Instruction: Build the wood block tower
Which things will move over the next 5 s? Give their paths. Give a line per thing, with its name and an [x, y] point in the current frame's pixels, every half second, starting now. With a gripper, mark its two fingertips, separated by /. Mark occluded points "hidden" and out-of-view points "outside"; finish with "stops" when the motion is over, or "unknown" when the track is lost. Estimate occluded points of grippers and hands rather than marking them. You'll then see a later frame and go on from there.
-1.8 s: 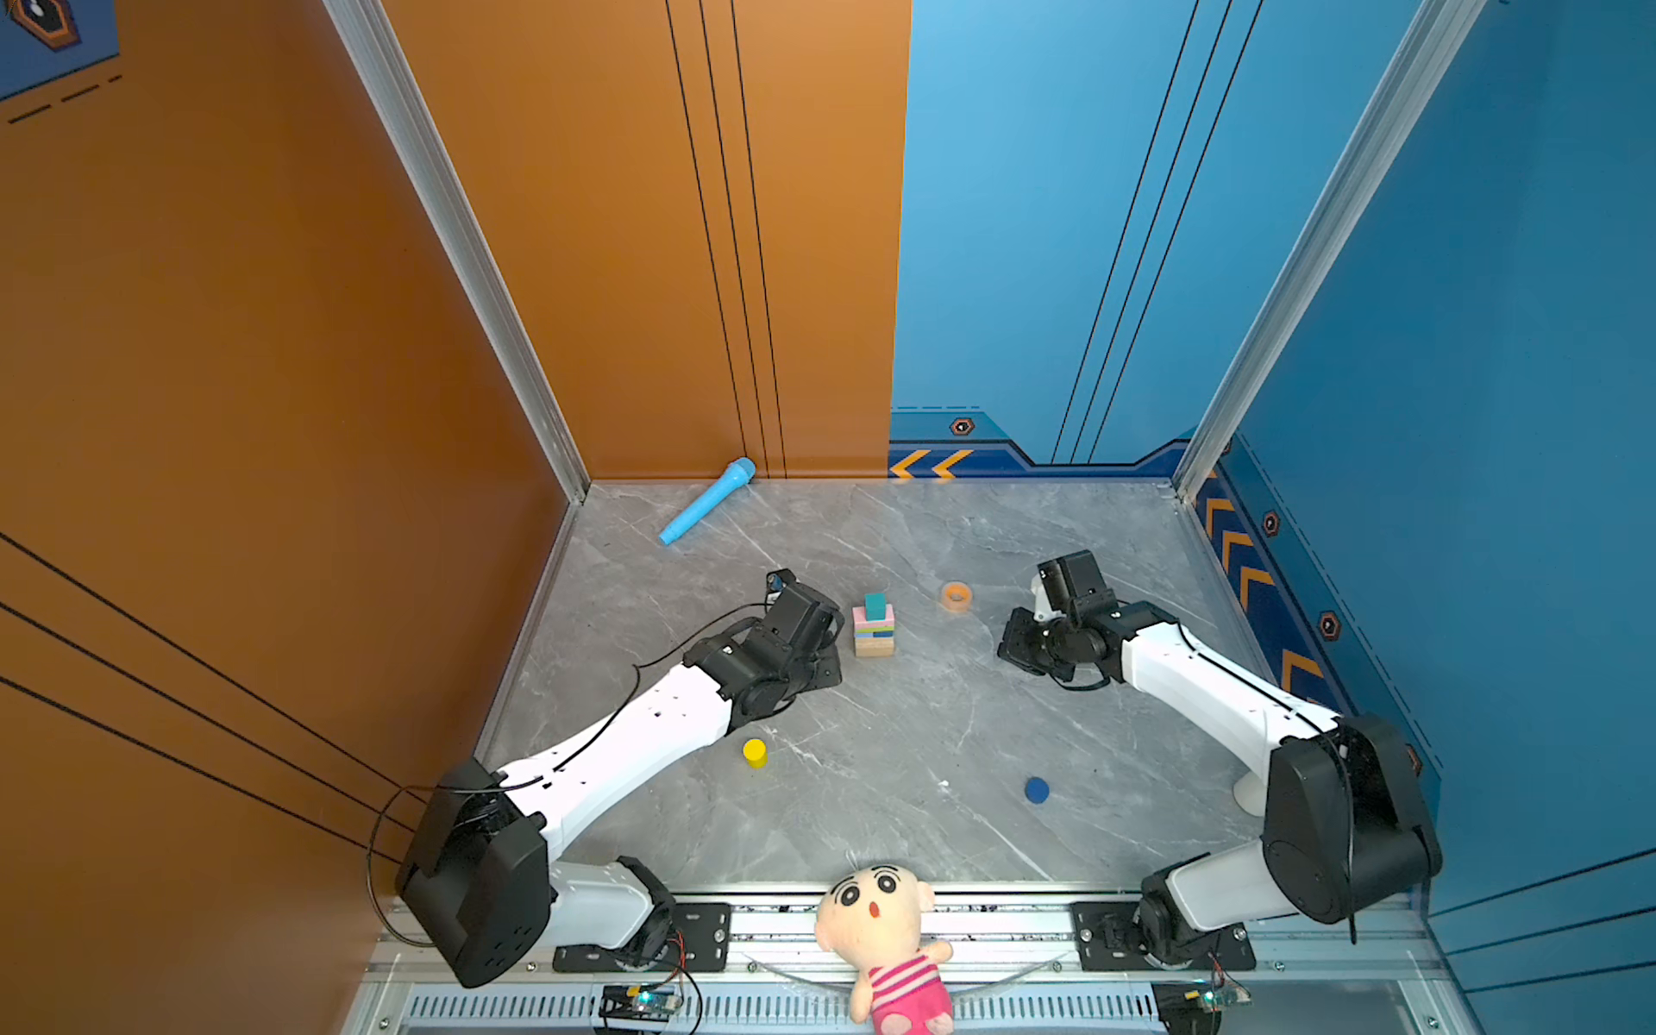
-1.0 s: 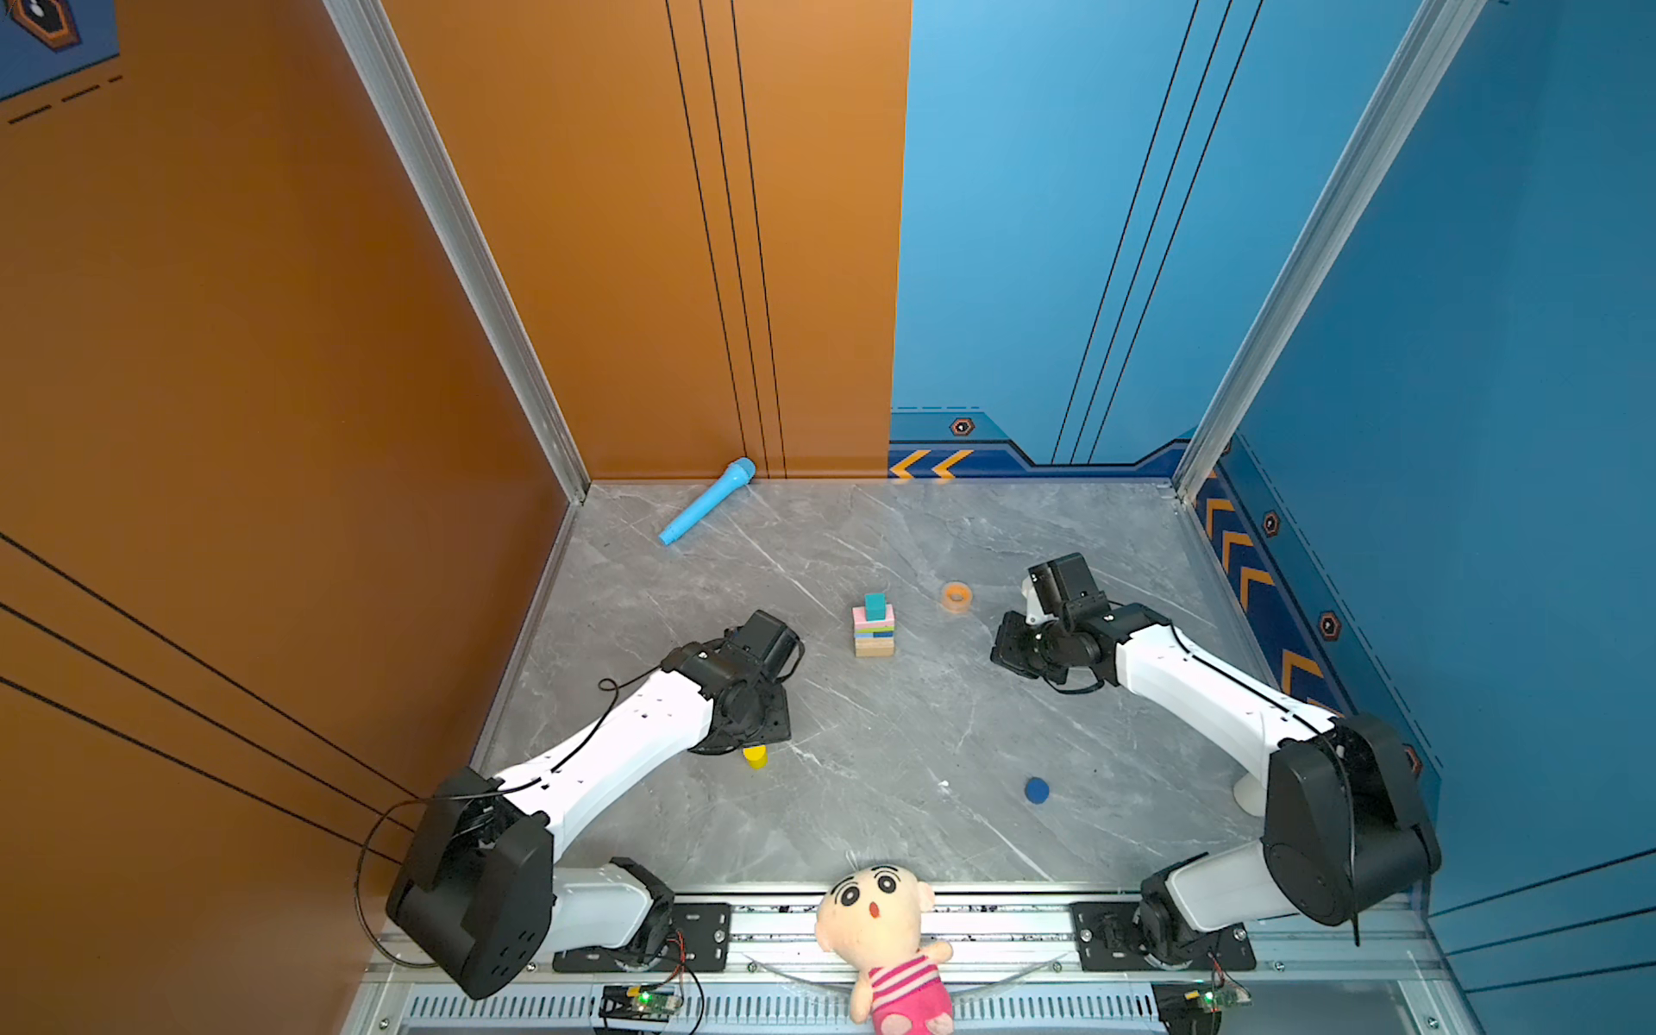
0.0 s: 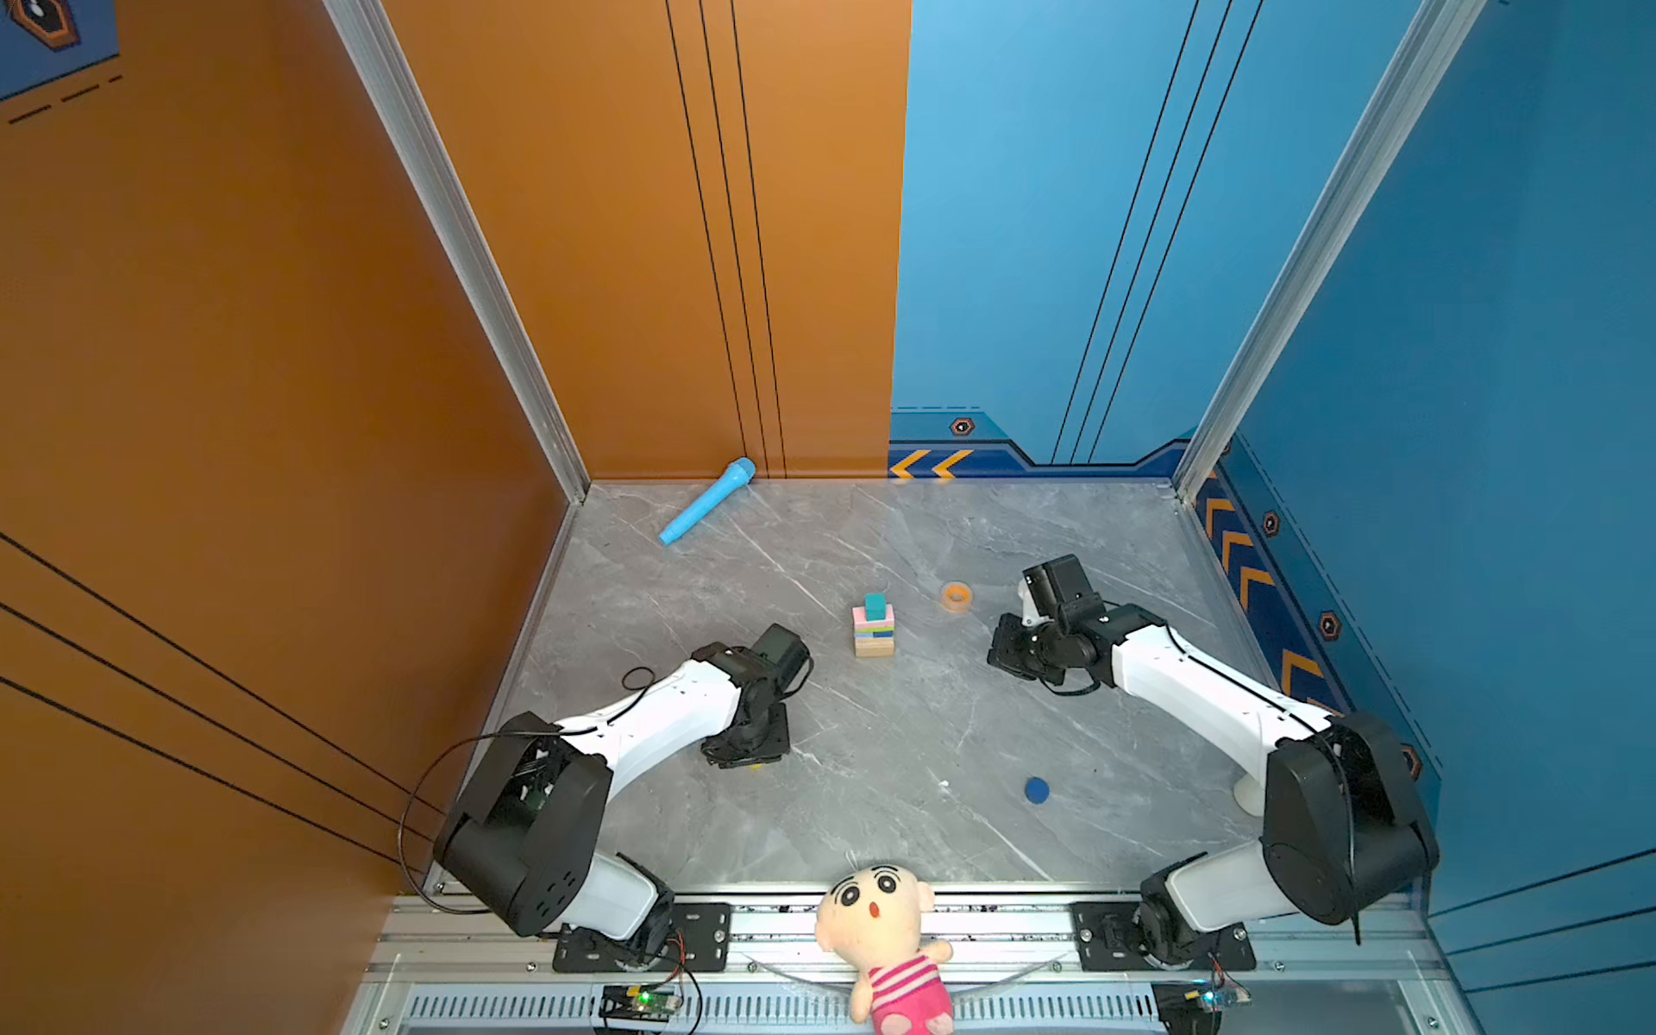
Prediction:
yellow cylinder block: [753, 753] [753, 753] hidden [851, 584] [870, 594] stops
robot's left gripper: [741, 758]/[765, 755] [746, 754]/[766, 751] [796, 631]/[816, 632] [846, 572]/[865, 577] [865, 584]/[883, 590] stops
robot's right gripper: [992, 656]/[993, 657] [992, 657]/[993, 657] [998, 654]/[998, 655] [1020, 644]/[1021, 644] [1030, 650]/[1031, 651] stops

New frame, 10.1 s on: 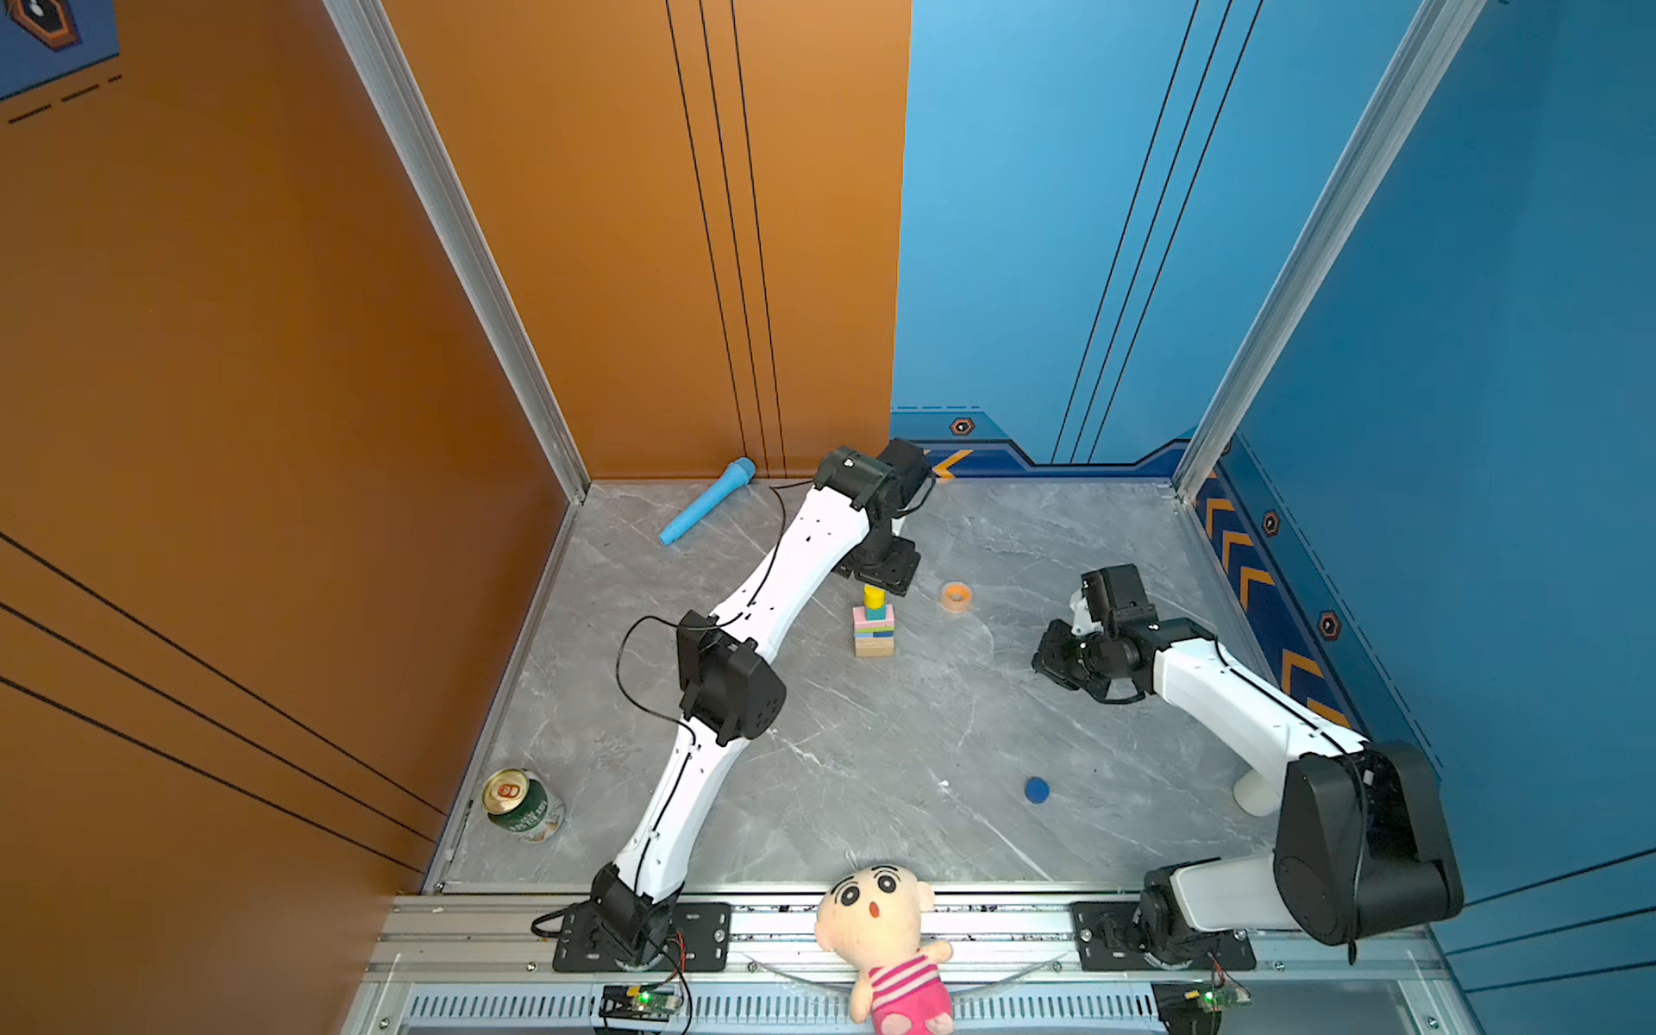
robot's left gripper: [851, 575]/[897, 591] [910, 564]/[955, 593] [999, 694]/[1030, 735] [1011, 734]/[1041, 773] [1026, 769]/[1052, 806] [1021, 781]/[1042, 813] [1024, 780]/[1044, 810] [1026, 780]/[1044, 803] [1027, 779]/[1040, 797] [1002, 692]/[1019, 706] [938, 600]/[955, 611]
robot's right gripper: [1035, 665]/[1036, 666] [1082, 648]/[1085, 650] [1135, 643]/[1150, 656] [1158, 640]/[1184, 664] [1162, 644]/[1186, 668] [1160, 650]/[1184, 675] [1160, 650]/[1184, 675] [1160, 652]/[1184, 676] [1160, 656]/[1182, 679] [1154, 657]/[1174, 679] [1101, 658]/[1120, 676]

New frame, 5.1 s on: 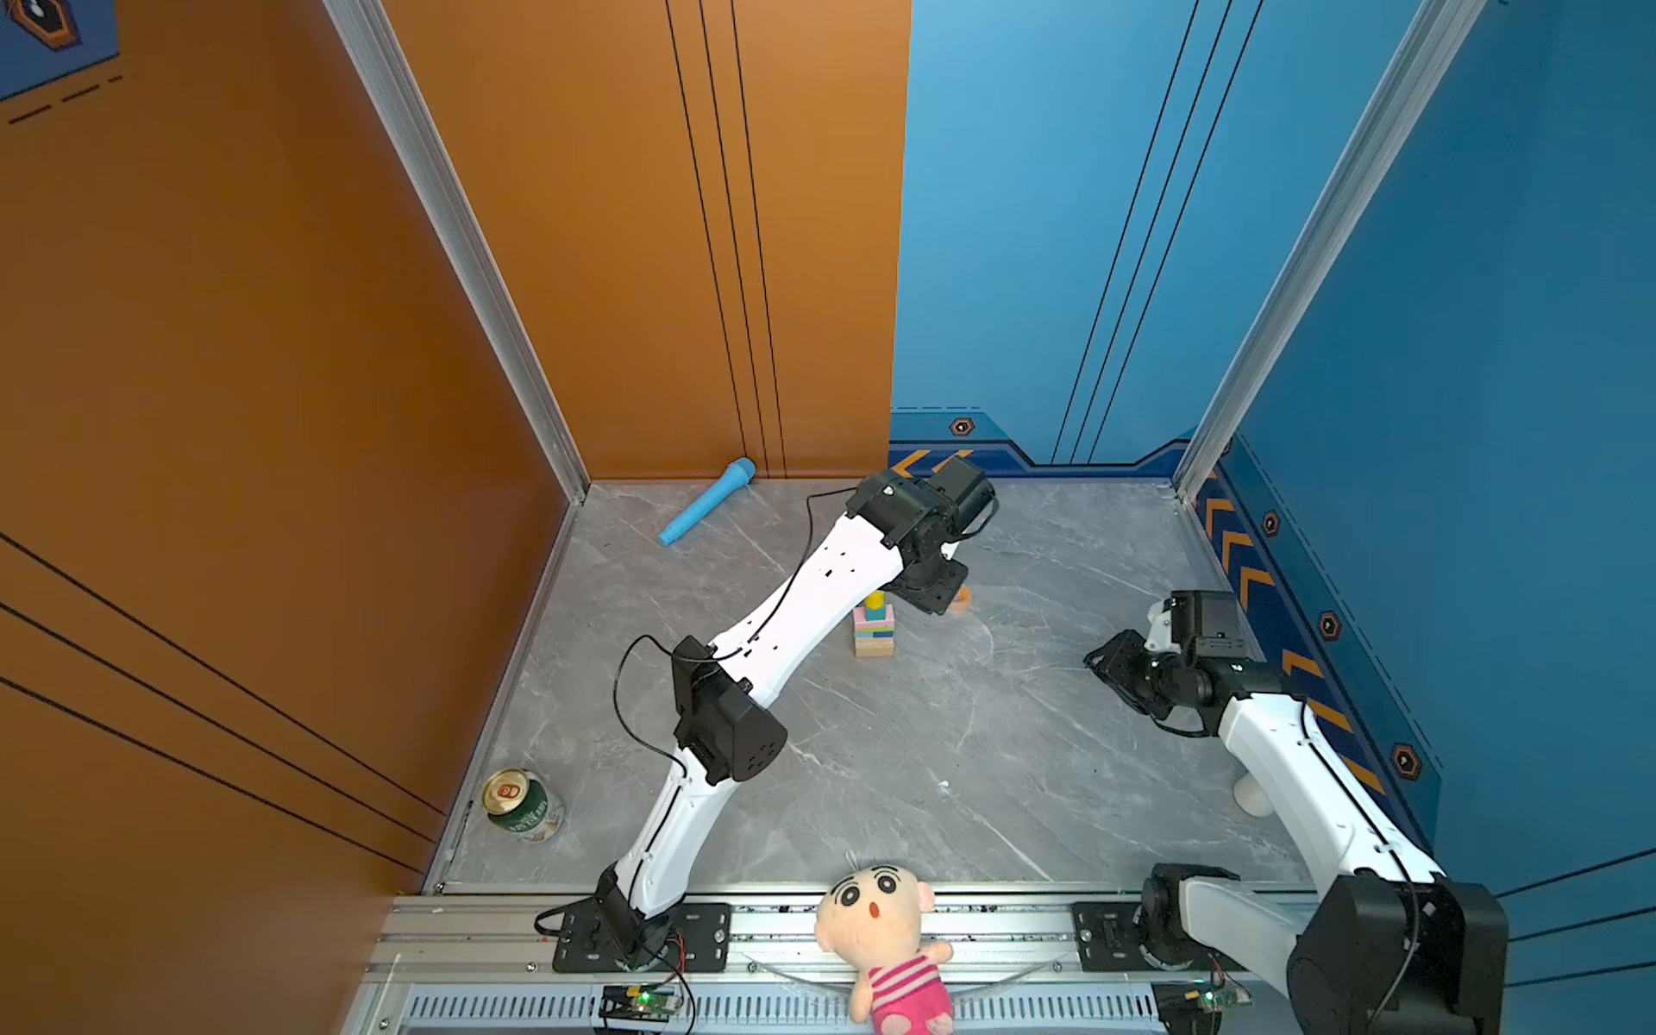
robot's left gripper: [915, 590]/[933, 600] [876, 571]/[894, 579] [867, 576]/[885, 583] [864, 581]/[881, 588] [864, 582]/[882, 589] [863, 582]/[885, 590] [859, 581]/[889, 592] [852, 578]/[897, 594] [843, 553]/[901, 574] [825, 551]/[886, 571] [793, 573]/[812, 571]
robot's right gripper: [1086, 659]/[1106, 677] [1070, 657]/[1089, 673] [1070, 656]/[1088, 671] [1069, 656]/[1088, 672] [1067, 657]/[1086, 672] [1066, 655]/[1085, 671] [1066, 655]/[1084, 671] [1065, 655]/[1085, 671] [1066, 638]/[1096, 662] [1062, 628]/[1107, 664] [1044, 622]/[1079, 645]

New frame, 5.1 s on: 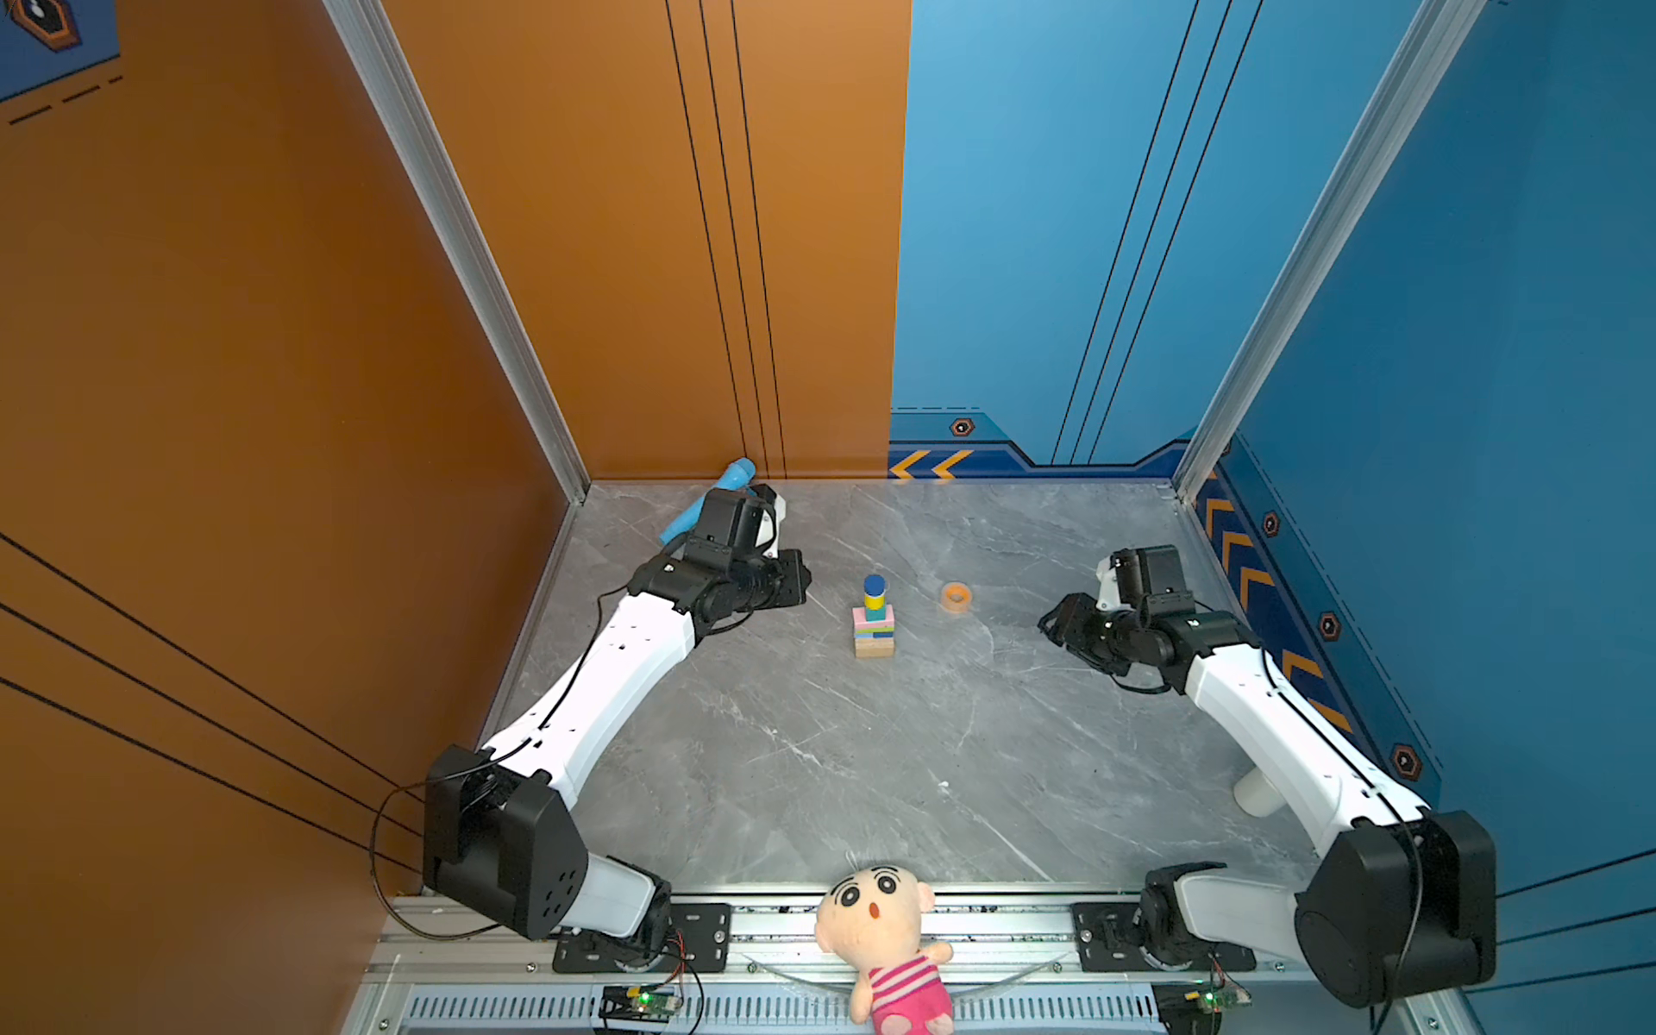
robot's left gripper: [801, 578]/[812, 577] [832, 592]/[832, 591] [848, 602]/[849, 602] [854, 597]/[854, 597] [859, 595]/[859, 595] [862, 597]/[862, 597] [864, 598]/[864, 598] [863, 598]/[864, 598] [855, 605]/[855, 605] [841, 618]/[842, 618] [841, 629]/[842, 629]
robot's right gripper: [1040, 623]/[1068, 641] [989, 608]/[989, 608] [931, 594]/[932, 594] [908, 596]/[909, 597] [899, 595]/[900, 596] [897, 596]/[897, 596] [897, 596]/[897, 597] [895, 597]/[896, 597] [894, 601]/[894, 601] stops

